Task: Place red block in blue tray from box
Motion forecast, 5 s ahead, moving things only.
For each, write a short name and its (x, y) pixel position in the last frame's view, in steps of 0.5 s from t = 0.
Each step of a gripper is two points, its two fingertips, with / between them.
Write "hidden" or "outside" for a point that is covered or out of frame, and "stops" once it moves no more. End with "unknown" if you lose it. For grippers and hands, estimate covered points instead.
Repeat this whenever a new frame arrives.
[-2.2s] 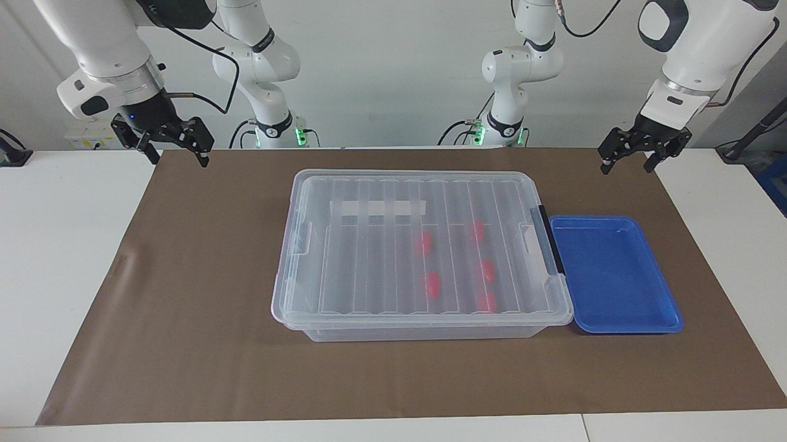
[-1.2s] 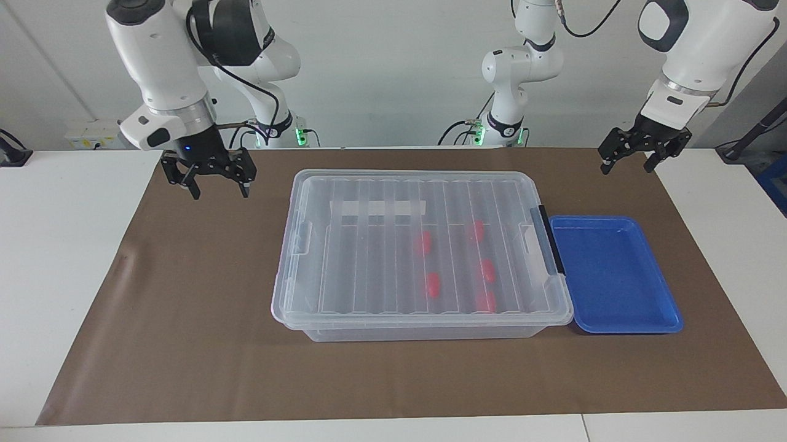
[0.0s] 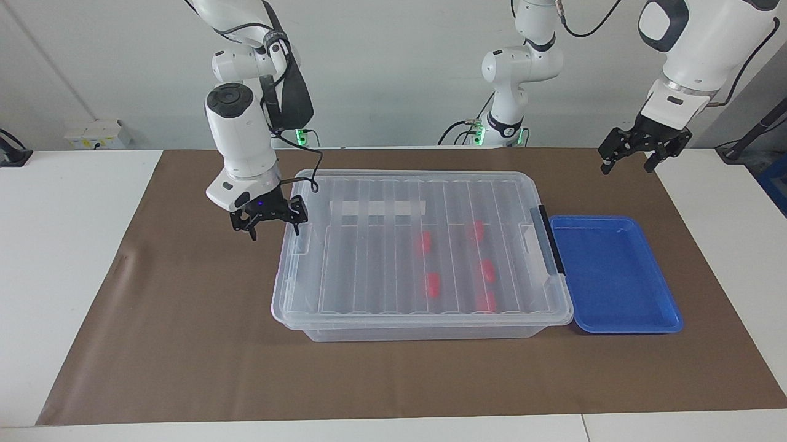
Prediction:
clear plastic lid: (421, 247) (402, 247) (381, 247) (367, 247) (356, 247) (343, 247) (330, 247) (322, 247) stops
robot's left gripper: (608, 171)/(648, 169) (608, 171)/(648, 169) (608, 171)/(648, 169) (608, 171)/(648, 169) (608, 171)/(648, 169) (607, 171)/(648, 169) (607, 171)/(647, 169) (607, 171)/(647, 169) (607, 171)/(647, 169) (608, 172)/(648, 170) (584, 191)/(621, 185)
robot's right gripper: (256, 238)/(296, 233) (236, 241)/(278, 237) (213, 241)/(255, 241) (201, 241)/(243, 241) (189, 239)/(231, 241) (180, 239)/(223, 241) (165, 235)/(208, 239) (159, 234)/(202, 239) (157, 232)/(200, 237) (156, 219)/(199, 224) (157, 166)/(200, 172)

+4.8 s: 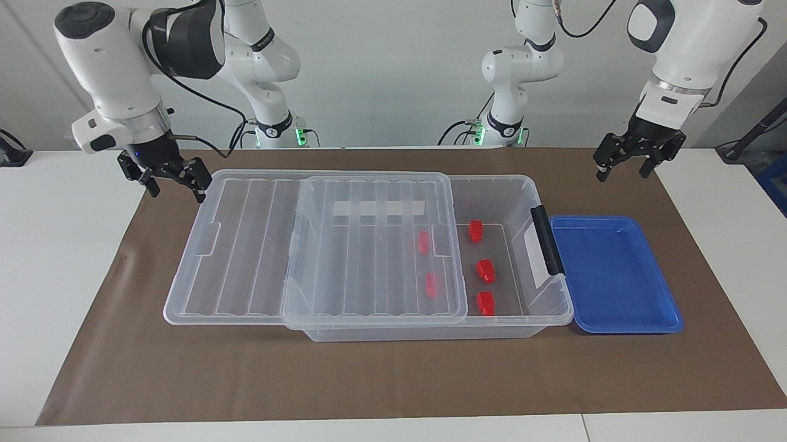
red block: (486, 270) (486, 270) (486, 270) (486, 270) (486, 270) (486, 270) (486, 270) (487, 269) (491, 264) (505, 250) (534, 225)
robot's left gripper: (604, 178)/(644, 174) (562, 201)/(597, 193) (507, 225)/(539, 216) (492, 242)/(524, 234) (482, 258)/(514, 249) (469, 273)/(500, 266) (466, 274)/(496, 267) (468, 274)/(496, 269) (479, 272)/(490, 269) (496, 253)/(508, 248) (524, 225)/(536, 220)
robot's right gripper: (158, 194)/(200, 200) (158, 153)/(201, 158) (164, 155)/(208, 160) (165, 156)/(210, 159) (167, 157)/(211, 159) (169, 159)/(214, 159) (169, 159)/(214, 158) (166, 158)/(212, 157) (166, 160)/(211, 161) (167, 160)/(211, 162) (169, 166)/(204, 167)

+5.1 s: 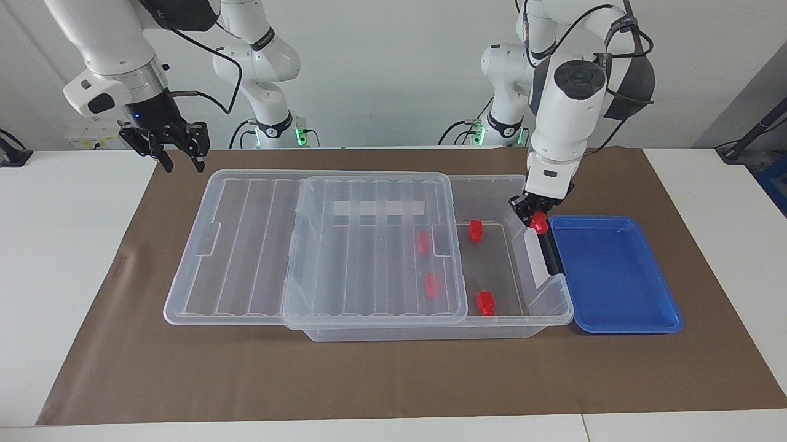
clear plastic lid: (320, 247) (320, 247) (320, 247) (320, 247) (324, 247) (353, 246) (384, 246) (401, 246) (407, 246) (416, 246) (419, 247)
red block: (539, 221) (596, 216) (636, 224) (618, 247) (612, 254) (610, 265) (607, 271) stops
robot's left gripper: (529, 223)/(542, 217) (583, 212)/(598, 209) (630, 223)/(645, 222) (608, 246)/(622, 246) (604, 255)/(617, 254) (599, 268)/(611, 267) (598, 274)/(610, 273) (590, 273)/(615, 272) (607, 239)/(644, 238) (612, 183)/(651, 182) (603, 161)/(644, 160)
robot's right gripper: (170, 168)/(200, 169) (164, 190)/(164, 190) (161, 227)/(161, 227) (172, 244)/(173, 244) (189, 251)/(189, 251) (220, 252)/(220, 252) (253, 249)/(253, 249) (264, 247)/(264, 247) (267, 247)/(268, 247) (277, 246)/(277, 246) (280, 246)/(280, 245)

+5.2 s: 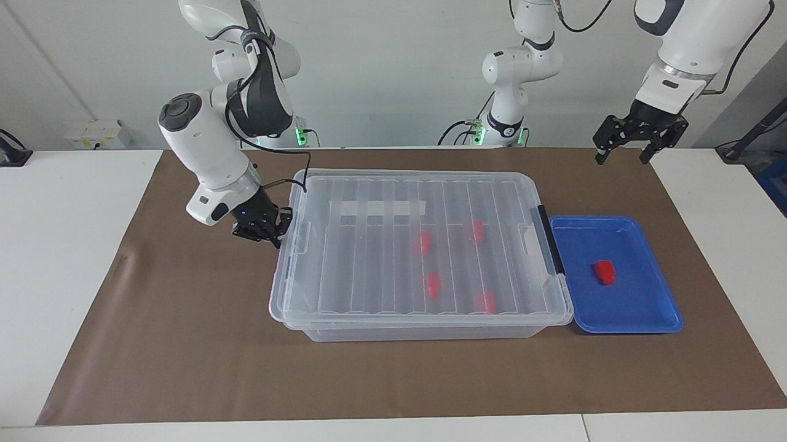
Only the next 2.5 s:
robot's right gripper: (280, 246)/(280, 245) (236, 234)/(237, 234) (180, 182)/(213, 183) (174, 158)/(218, 161) stops

